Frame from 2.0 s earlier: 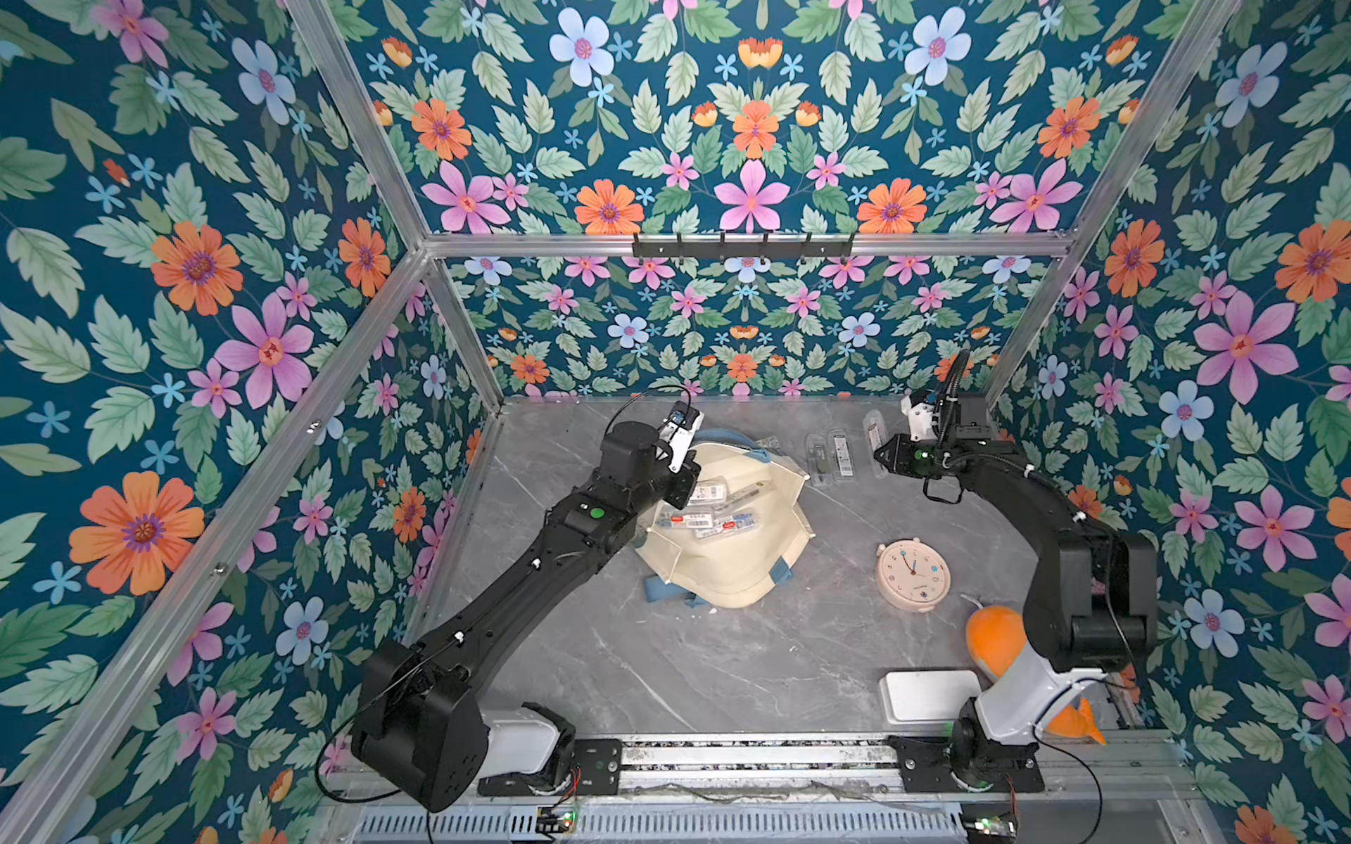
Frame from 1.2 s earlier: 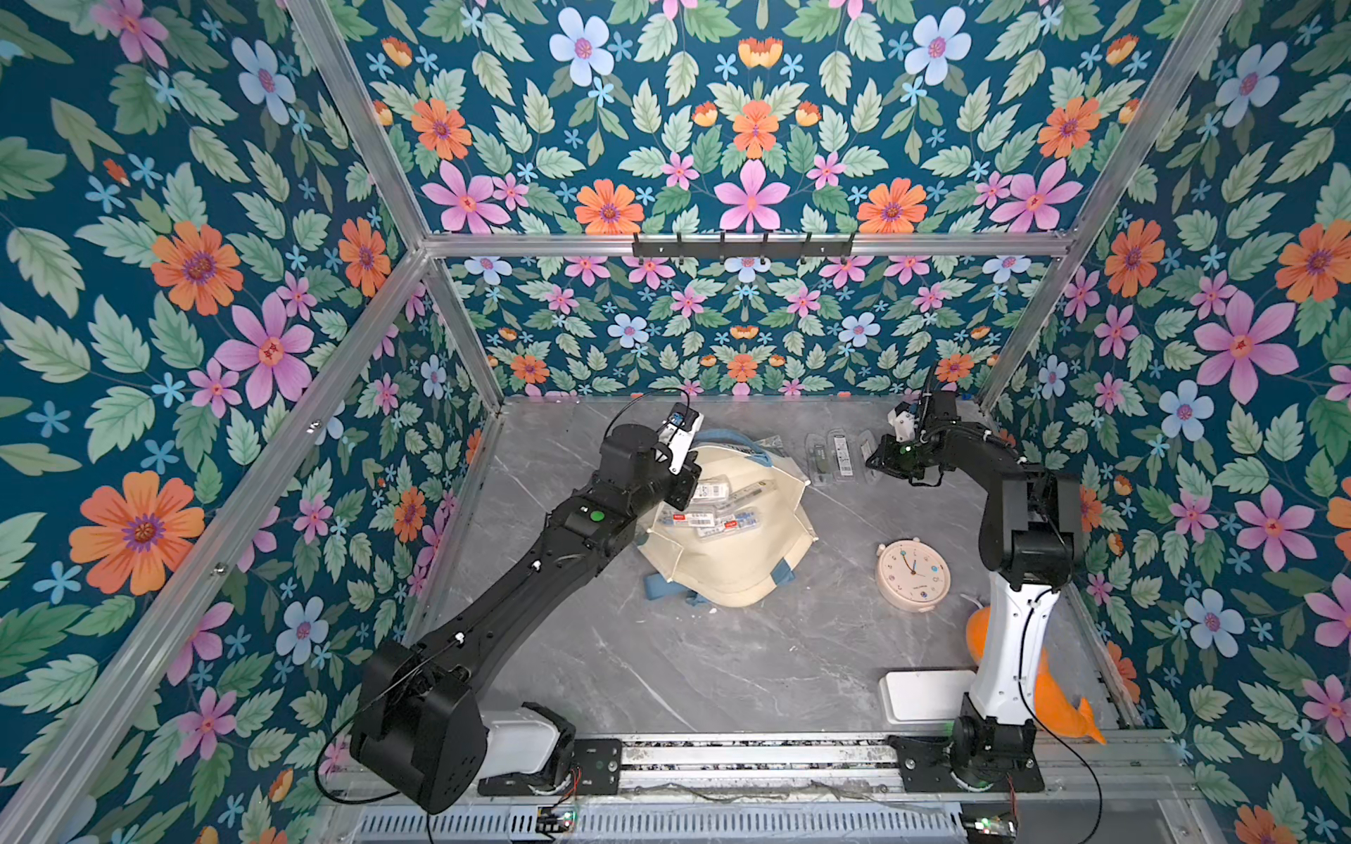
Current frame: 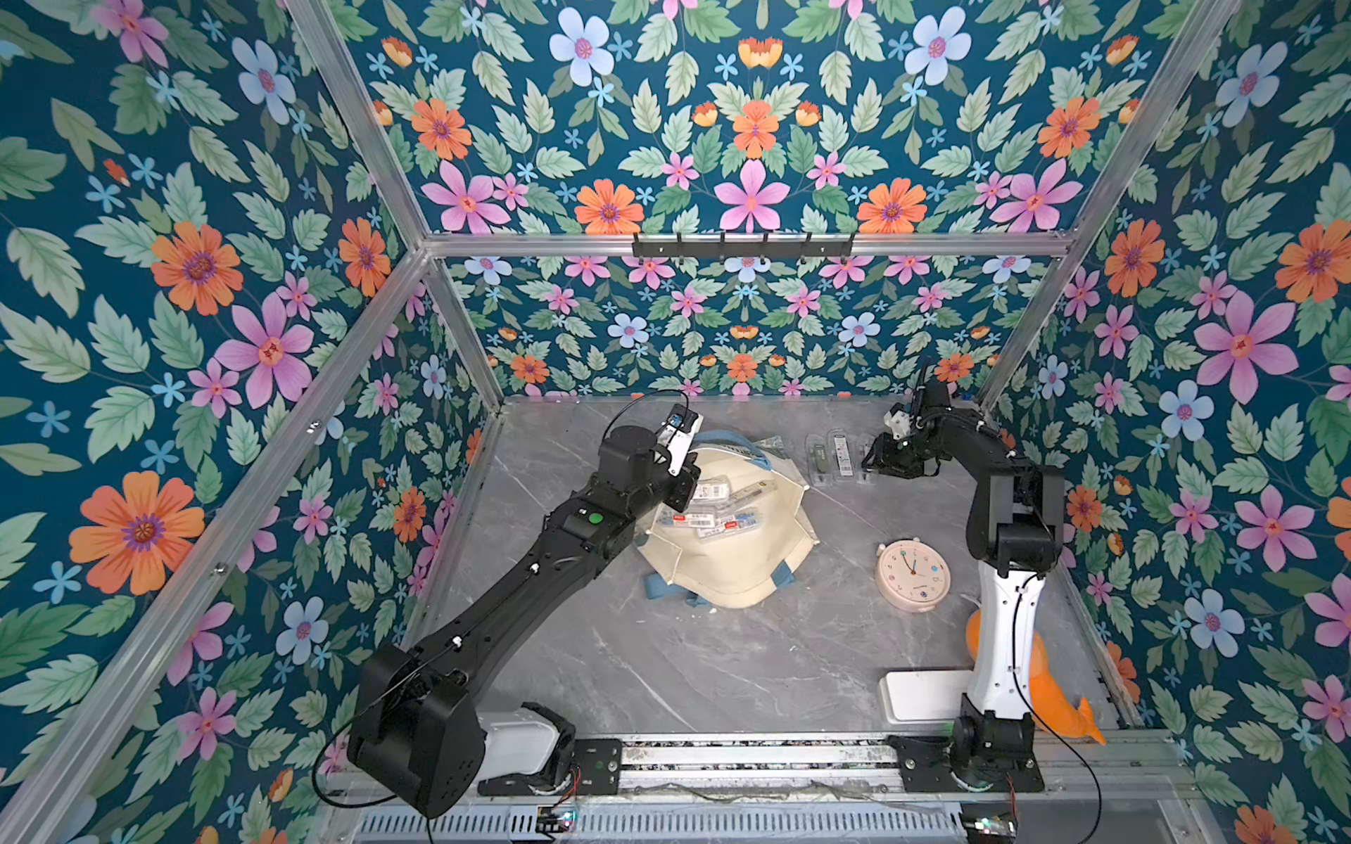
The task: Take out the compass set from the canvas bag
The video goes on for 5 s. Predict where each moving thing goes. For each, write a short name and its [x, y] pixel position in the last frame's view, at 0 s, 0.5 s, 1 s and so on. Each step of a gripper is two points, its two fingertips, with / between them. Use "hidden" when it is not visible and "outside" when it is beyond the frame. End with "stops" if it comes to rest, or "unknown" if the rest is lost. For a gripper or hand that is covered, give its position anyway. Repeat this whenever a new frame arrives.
robot's left gripper: [691, 454]/[694, 455] [692, 454]/[695, 456] [692, 456]/[695, 457] [690, 454]/[693, 456] [690, 455]/[692, 457] [675, 444]/[695, 455] [649, 474]/[685, 491] [662, 472]/[670, 475] [669, 466]/[673, 468] stops
robot's right gripper: [864, 465]/[879, 470] [861, 460]/[876, 465] [858, 459]/[874, 464] [827, 455]/[845, 451] [770, 480]/[789, 459] [762, 466]/[764, 464] [764, 464]/[765, 463] [765, 469]/[767, 468] [765, 489]/[778, 470] [700, 547]/[710, 527] [699, 532]/[711, 515]

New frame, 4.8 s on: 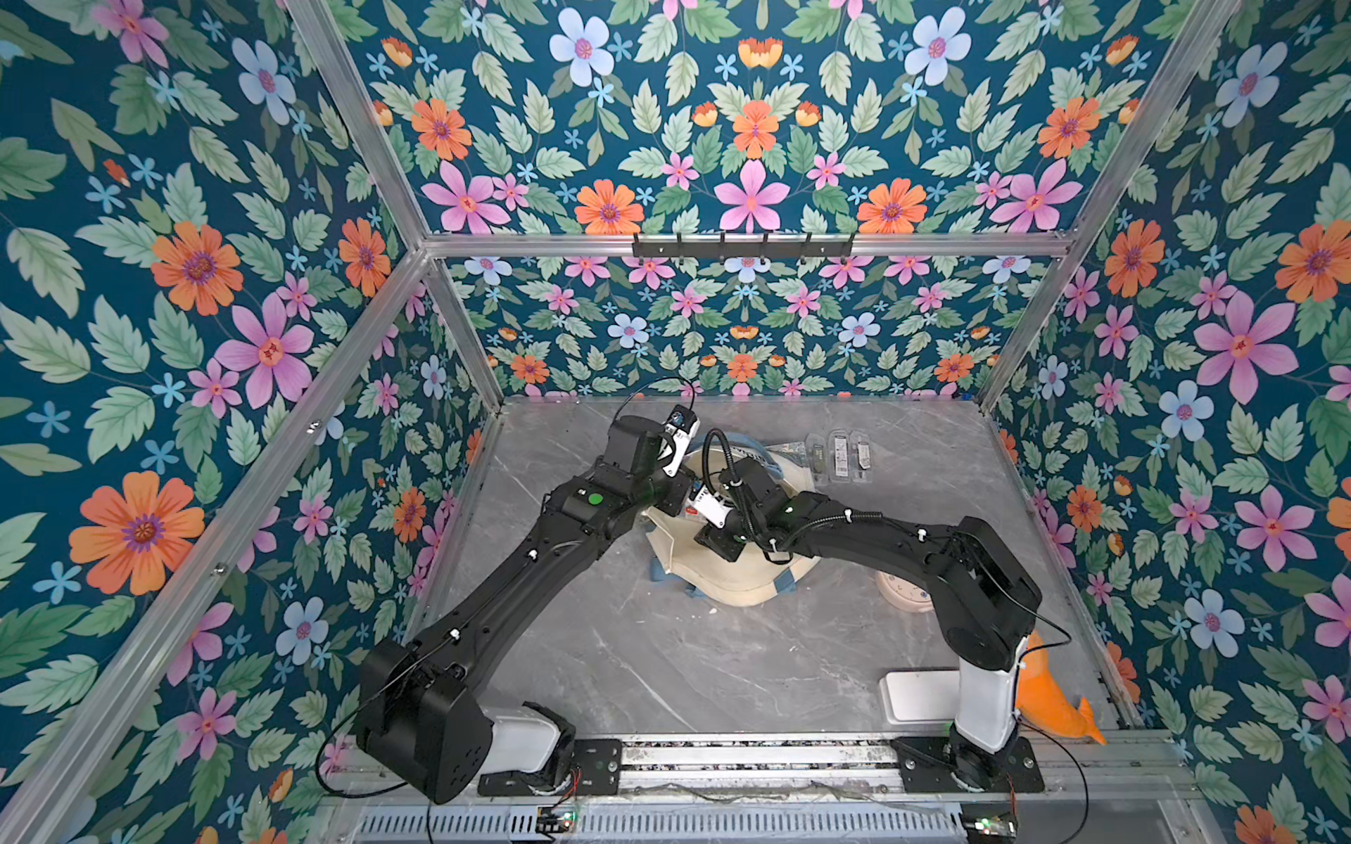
compass case with red label: [699, 509] [699, 509] hidden hidden [699, 502] [702, 504] [745, 495] [813, 464] [893, 418] [889, 441] [884, 450]
robot's right gripper: [697, 539]/[709, 521] [702, 523]/[718, 504] [697, 524]/[716, 508] [694, 530]/[707, 520] [694, 530]/[699, 525] [703, 530]/[708, 525] [745, 554]/[751, 549] [830, 455]/[837, 452] [893, 439]/[899, 440] [891, 462]/[897, 464] [884, 469]/[893, 473]

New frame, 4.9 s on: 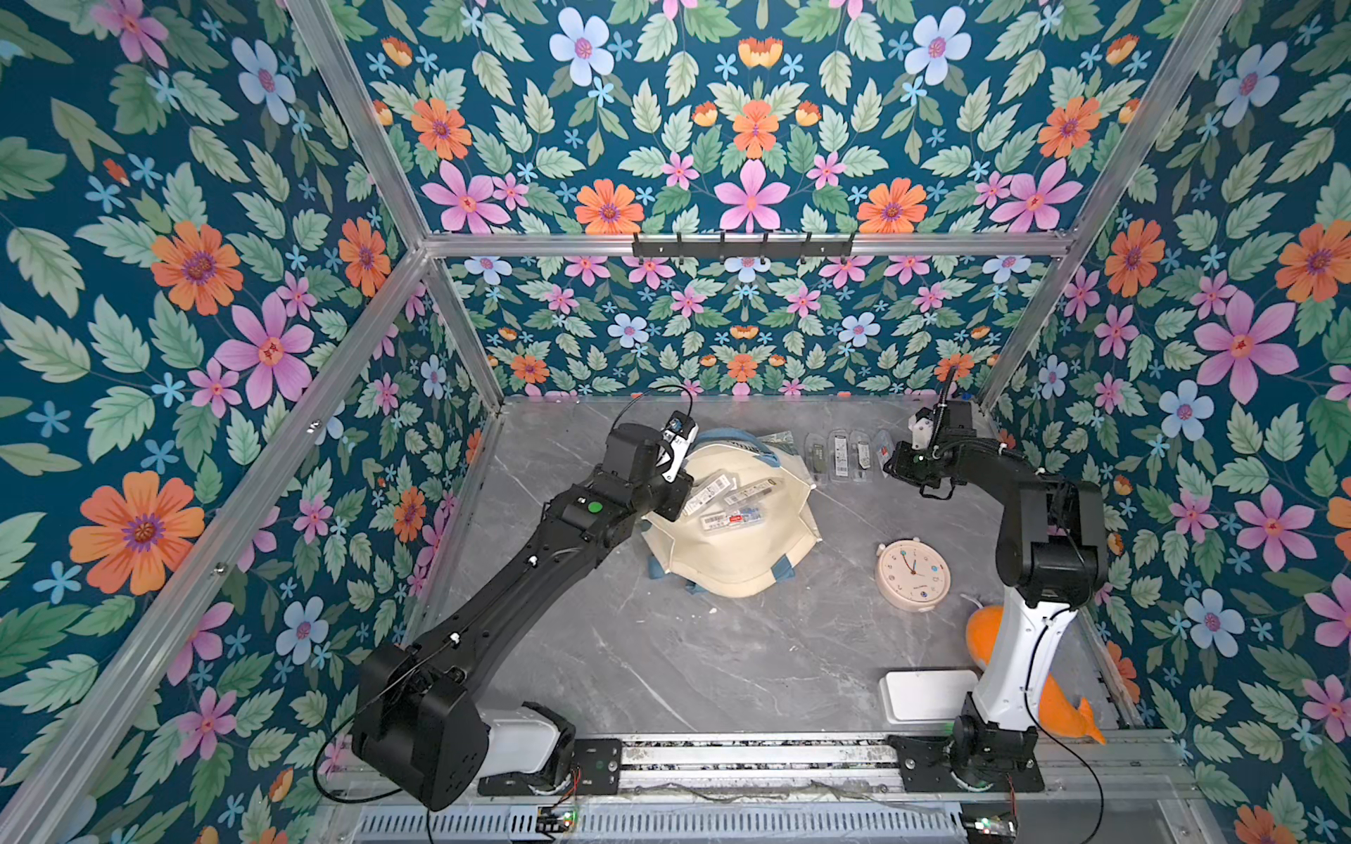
robot's right gripper: [885, 468]/[893, 471] [883, 470]/[896, 475] [887, 466]/[904, 471] [887, 464]/[904, 470] [881, 459]/[895, 464] [876, 458]/[889, 461] [887, 443]/[905, 447] [843, 470]/[863, 466] [751, 532]/[768, 519] [717, 536]/[734, 529] [723, 521]/[754, 523]

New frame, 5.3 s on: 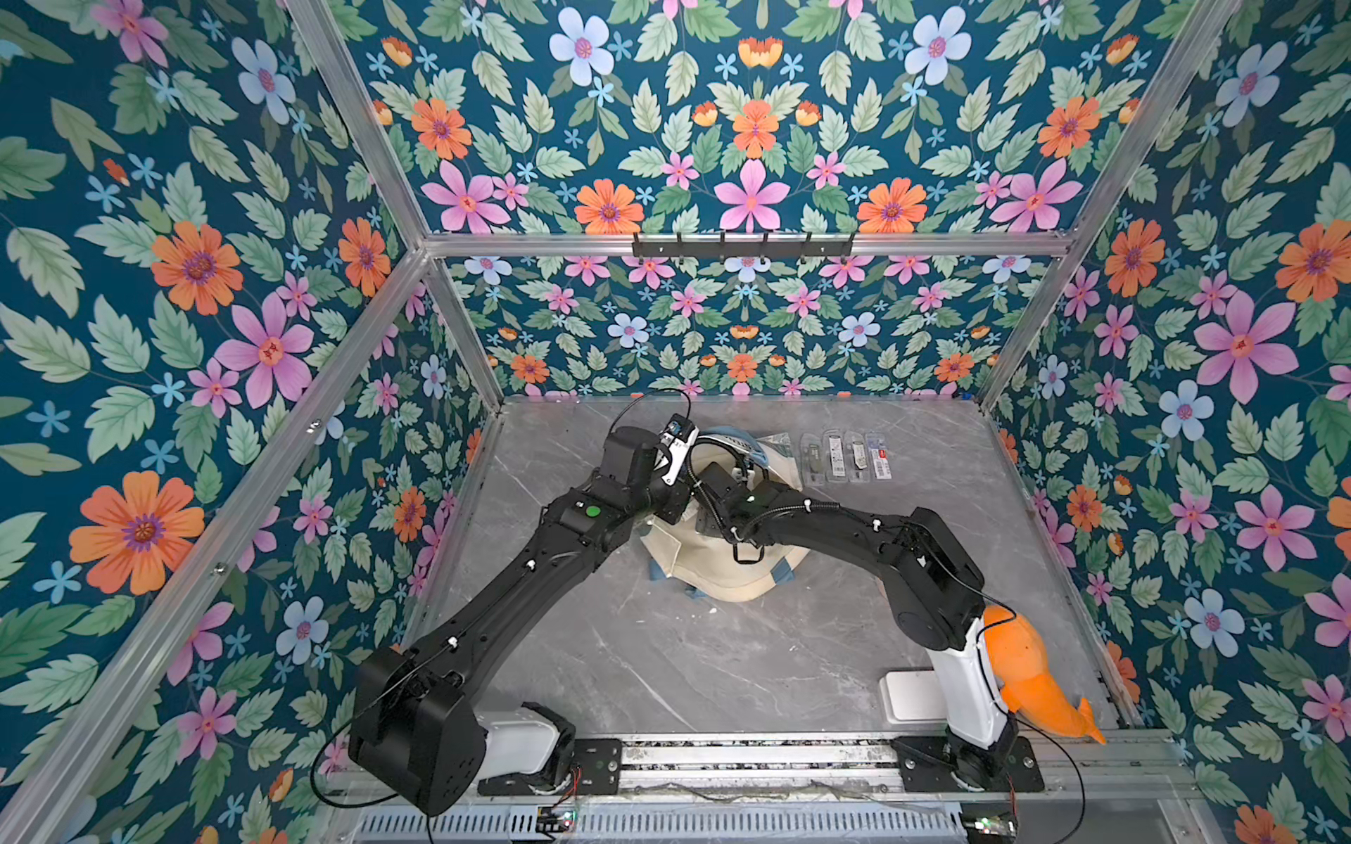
compass case with red label: hidden hidden hidden hidden hidden hidden hidden [737, 527] [770, 517] [817, 505] [817, 532]
robot's left gripper: [682, 475]/[686, 477] [676, 474]/[680, 476] [671, 476]/[674, 478] [669, 478]/[673, 480] [674, 477]/[678, 479] [675, 475]/[679, 477] [677, 474]/[681, 477] [681, 477]/[684, 479] [668, 469]/[672, 471] [636, 461]/[641, 463] [645, 465]/[649, 466]
robot's right gripper: [711, 517]/[753, 524] [712, 519]/[756, 529] [702, 515]/[747, 526] [709, 521]/[745, 527] [721, 523]/[737, 525] [721, 521]/[730, 521] [719, 519]/[727, 519] [729, 516]/[737, 515] [755, 503]/[763, 502] [831, 494]/[838, 496] [817, 523]/[823, 525]

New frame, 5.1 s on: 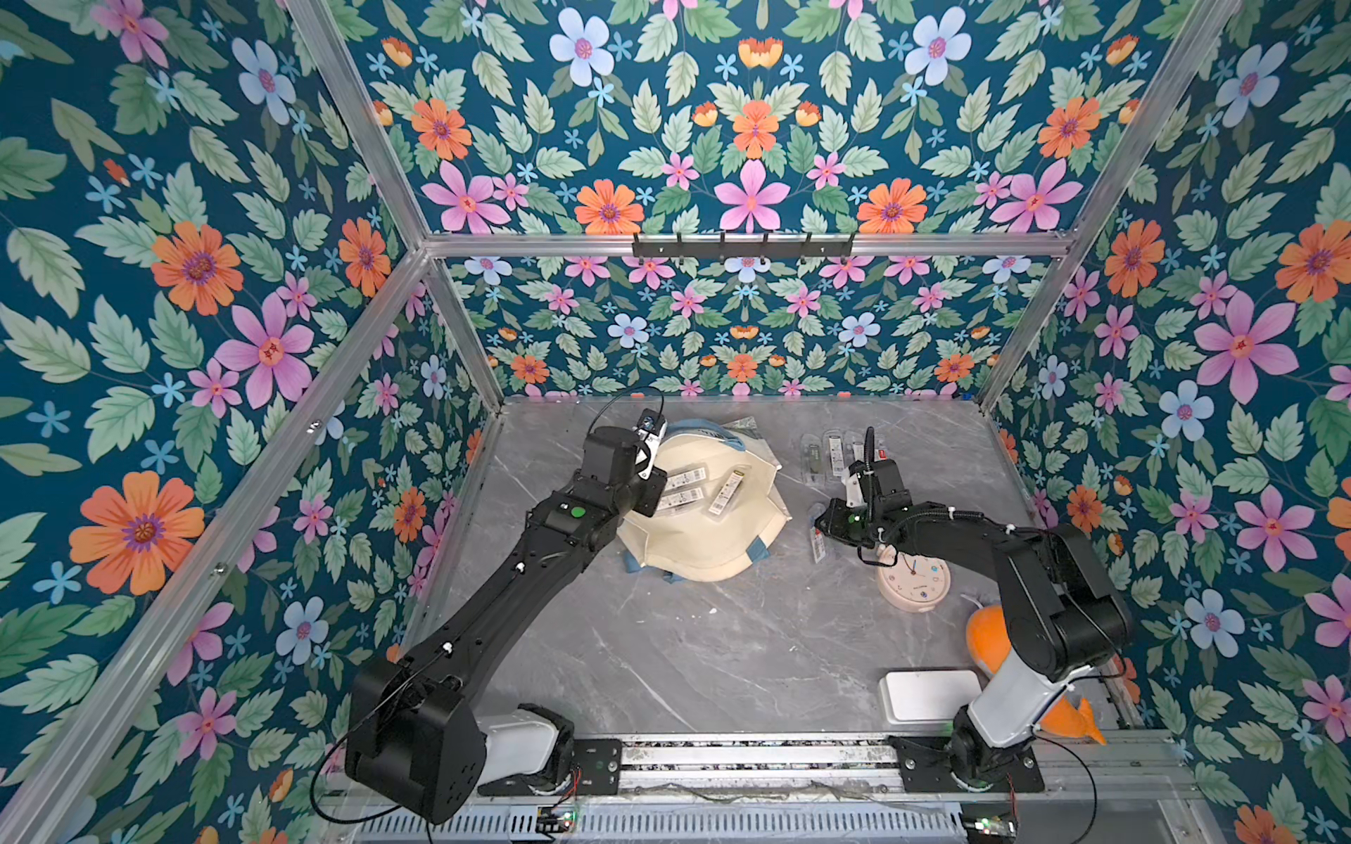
robot's right gripper: [817, 524]/[823, 526] [817, 509]/[823, 512] [820, 509]/[832, 515] [811, 504]/[826, 511] [809, 512]/[831, 521] [806, 524]/[827, 527] [809, 524]/[828, 527] [807, 525]/[831, 529] [808, 510]/[835, 511] [746, 510]/[777, 502] [751, 483]/[763, 480]

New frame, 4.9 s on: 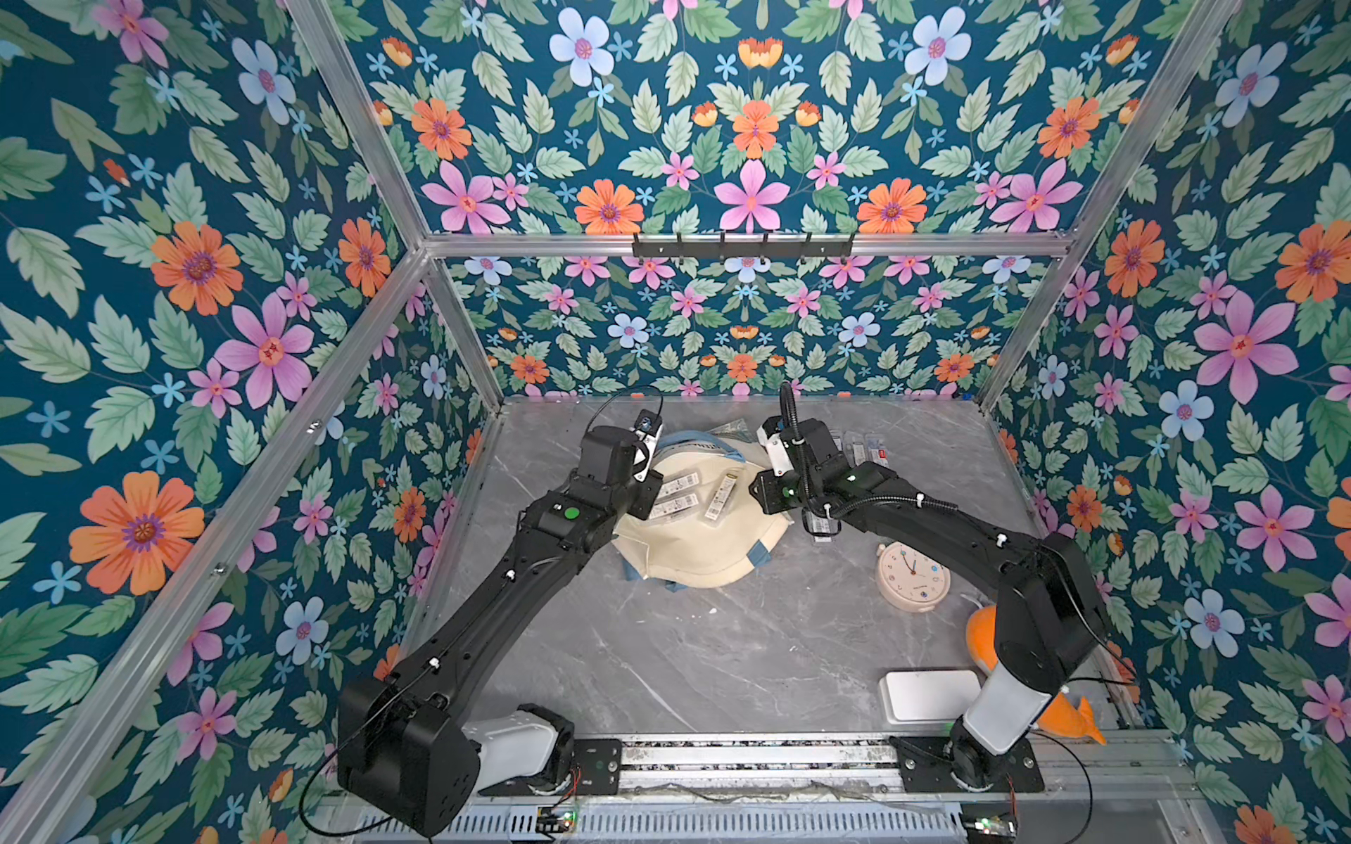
clear compass case: [718, 498] [711, 487] [709, 485] hidden hidden hidden hidden hidden hidden [707, 517] [768, 502]
robot's left gripper: [628, 464]/[653, 475] [647, 440]/[665, 451] [655, 443]/[657, 444] [659, 444]/[661, 445] [664, 451]/[666, 452] stops
robot's right gripper: [751, 489]/[763, 487] [744, 471]/[755, 468] [736, 477]/[755, 474] [677, 509]/[694, 505] [691, 506]/[712, 502] [687, 501]/[715, 497] [697, 505]/[719, 503] [700, 508]/[719, 505] [707, 520]/[727, 516] [697, 547]/[717, 541] [754, 548]/[776, 543]

